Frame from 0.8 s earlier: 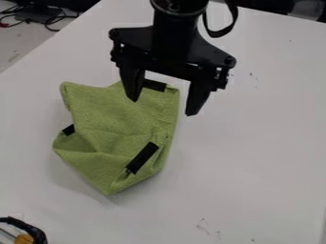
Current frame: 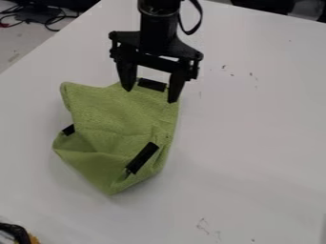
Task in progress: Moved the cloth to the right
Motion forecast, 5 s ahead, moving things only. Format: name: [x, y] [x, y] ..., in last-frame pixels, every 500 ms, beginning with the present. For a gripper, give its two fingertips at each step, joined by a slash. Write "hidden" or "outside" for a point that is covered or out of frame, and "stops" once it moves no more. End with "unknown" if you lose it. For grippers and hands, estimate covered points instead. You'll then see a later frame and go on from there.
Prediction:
green cloth: [119, 132] [119, 132] [119, 132] [122, 129] [131, 124] [142, 121] [156, 121] [175, 122] [197, 122] [200, 128] [195, 131]
black robot gripper: [128, 91]/[171, 102] [135, 88]/[168, 98] [133, 99]/[161, 108] [139, 96]/[166, 105] [156, 94]/[182, 104] [172, 97]/[198, 108] [193, 104]/[220, 116] [218, 111]/[247, 124] [241, 115]/[270, 130] [240, 128]/[270, 145] [221, 114]/[254, 129]

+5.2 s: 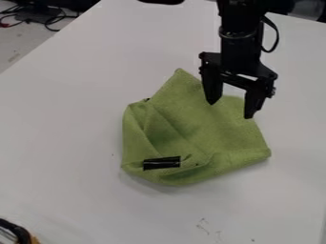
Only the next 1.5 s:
black robot gripper: [212, 104]/[248, 119] [196, 83]/[235, 96] [161, 93]/[204, 104] [113, 122]/[162, 132]

